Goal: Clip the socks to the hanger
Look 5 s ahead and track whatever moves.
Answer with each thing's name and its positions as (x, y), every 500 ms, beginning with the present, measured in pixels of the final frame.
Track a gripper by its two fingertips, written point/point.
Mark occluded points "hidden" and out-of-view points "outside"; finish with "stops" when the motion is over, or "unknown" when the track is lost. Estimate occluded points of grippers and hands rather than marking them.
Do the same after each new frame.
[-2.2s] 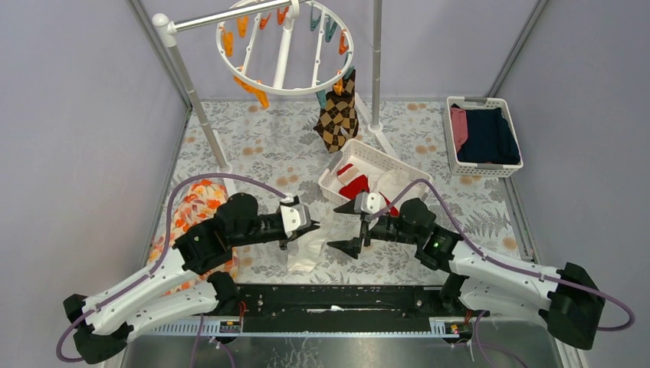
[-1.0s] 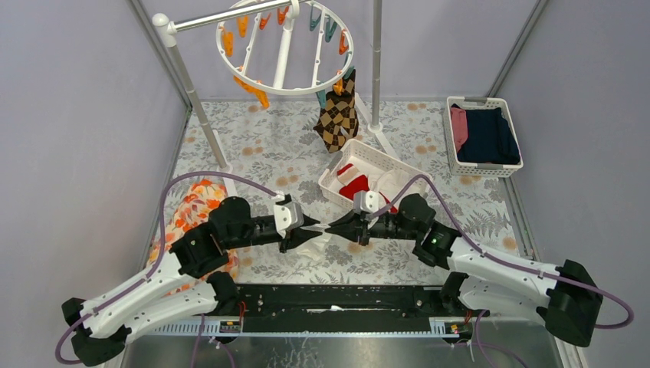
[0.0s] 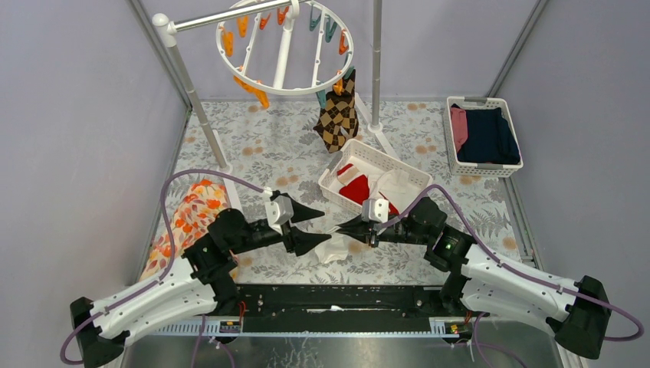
white sock: (332, 247) (329, 237) (325, 228) (322, 218) stops
brown argyle sock: (338, 115) (338, 115) (338, 115) (338, 115) (338, 115) (338, 115) (338, 113) (340, 108) stops
robot's left gripper: (326, 216)/(332, 237) (328, 224)/(333, 239) (329, 228)/(329, 228) (320, 208)/(320, 208) (316, 201)/(316, 201) stops
robot's right gripper: (335, 229)/(335, 227) (334, 227)/(335, 226) (334, 236)/(338, 212) (318, 184)/(337, 150) (315, 125)/(335, 112) (308, 106)/(328, 95) (318, 93)/(332, 87) (329, 86)/(335, 84) (340, 79)/(345, 76) (335, 84)/(344, 77) (333, 85)/(343, 76)

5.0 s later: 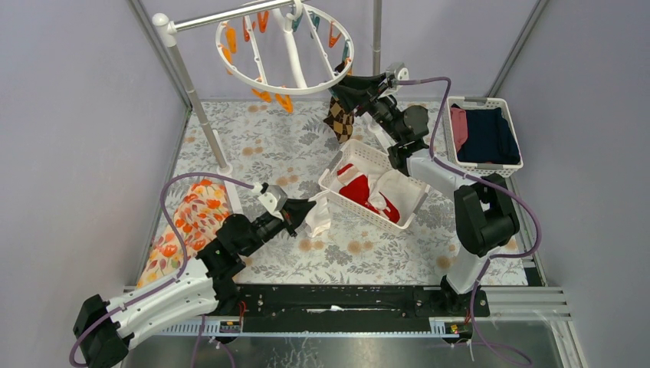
robot's right gripper: (333, 85)/(343, 76) (331, 88)/(343, 77) (334, 99)/(352, 79) (336, 101)/(354, 86) (342, 94)/(355, 84) (332, 95)/(344, 87) (332, 83)/(340, 78) (337, 80)/(340, 79) (339, 82)/(342, 81) (340, 81)/(346, 77) (332, 93)/(345, 79)

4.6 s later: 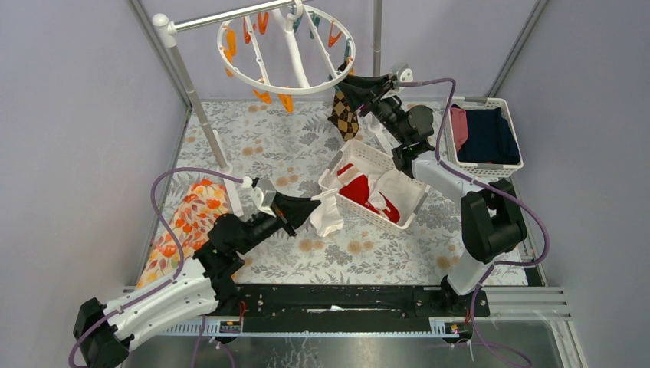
white sock: (326, 213) (325, 215) (323, 217) (323, 215) (323, 211) (317, 211) (313, 211) (313, 213) (316, 215) stops
robot's left gripper: (320, 201)/(320, 201) (318, 202)/(318, 202) (316, 203)/(316, 203) (317, 202)/(317, 202) (315, 198)/(315, 198) (309, 199)/(309, 199) (306, 200)/(306, 200) (309, 200)/(309, 200) (312, 201)/(312, 201) stops
robot's right gripper: (339, 83)/(347, 76) (329, 97)/(346, 78) (325, 98)/(341, 77) (340, 111)/(358, 90) (321, 113)/(349, 96) (305, 116)/(331, 107) (309, 118)/(334, 108) (330, 98)/(355, 92) (328, 89)/(350, 84) (325, 91)/(345, 84) (327, 87)/(349, 80)

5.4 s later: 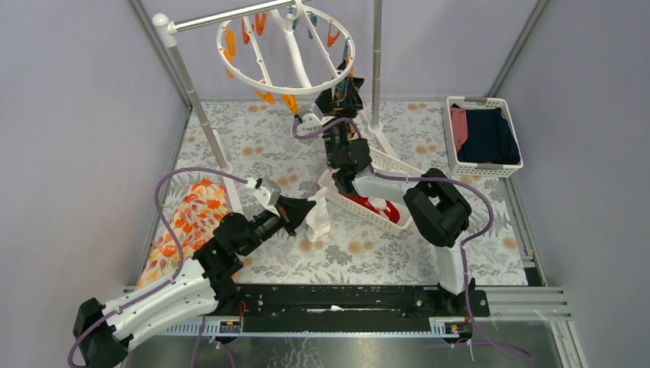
round white clip hanger: (286, 49) (286, 49) (285, 49) (285, 49) (287, 50) (292, 54) (300, 56) (307, 52) (303, 49) stops
brown argyle sock: (347, 102) (347, 102) (347, 102) (347, 102) (349, 102) (355, 104) (363, 105) (368, 101) (363, 100) (358, 99) (354, 98)
robot's right gripper: (328, 83)/(349, 76) (332, 74)/(353, 69) (332, 75)/(353, 70) (331, 78)/(347, 74) (333, 77)/(347, 73) (339, 79)/(348, 77) (354, 70)/(364, 68) (347, 73)/(356, 69) (347, 65)/(356, 63) (342, 67)/(352, 64) (344, 64)/(357, 60)

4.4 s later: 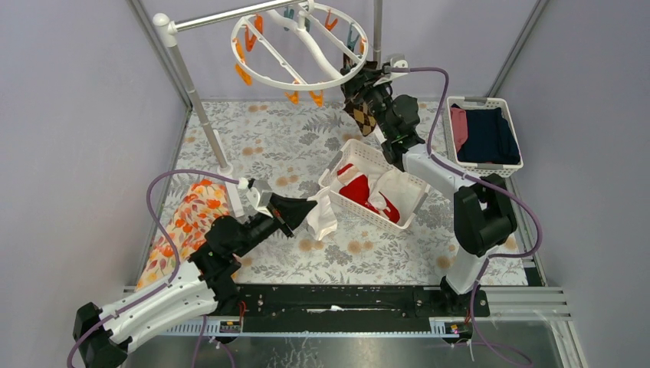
white sock: (322, 215) (321, 214) (321, 214) (321, 214) (323, 213) (334, 201) (338, 190) (337, 180) stops
brown argyle sock: (359, 100) (354, 98) (350, 96) (352, 94) (352, 93) (346, 99) (346, 98) (353, 90) (353, 87) (350, 84) (348, 93)
robot's left gripper: (316, 201)/(316, 201) (315, 201)/(315, 201) (315, 200)/(315, 200) (316, 200)/(316, 200) (317, 200)/(317, 200) (327, 192)/(327, 192) (333, 168)/(333, 168) (331, 161)/(331, 161) (328, 158)/(328, 158) (325, 160)/(325, 160) (321, 166)/(321, 166)
robot's right gripper: (342, 69)/(352, 66) (345, 64)/(357, 61) (344, 60)/(357, 57) (347, 57)/(358, 53) (350, 57)/(355, 55) (345, 59)/(348, 59) (343, 58)/(346, 59) (341, 59)/(349, 62) (350, 66)/(363, 66) (352, 79)/(369, 70) (353, 78)/(369, 59)

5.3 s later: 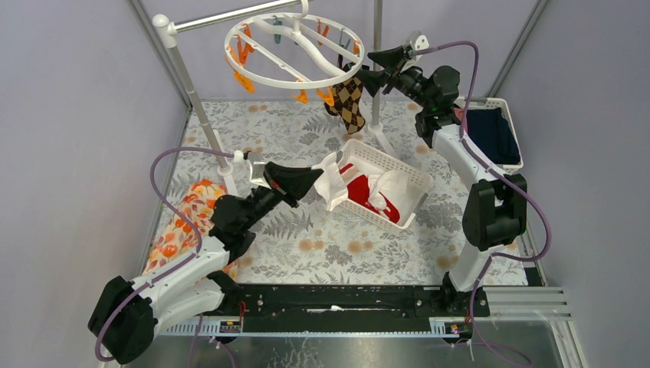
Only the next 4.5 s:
white sock: (331, 182) (331, 184) (330, 184) (329, 185) (326, 188) (323, 192) (320, 195) (318, 198) (319, 200) (321, 203)
robot's left gripper: (320, 168)/(320, 168) (320, 169)/(320, 169) (321, 169)/(321, 169) (319, 170)/(319, 170) (319, 171)/(319, 171) (312, 177)/(312, 177) (311, 181)/(311, 181) (310, 185)/(310, 185) (310, 187)/(310, 187) (315, 189)/(315, 189)
robot's right gripper: (353, 72)/(367, 55) (356, 67)/(362, 59) (354, 69)/(358, 63) (351, 75)/(355, 67) (350, 80)/(355, 69) (353, 94)/(365, 82) (337, 113)/(356, 101) (317, 120)/(342, 112) (358, 95)/(388, 79) (371, 89)/(381, 77)

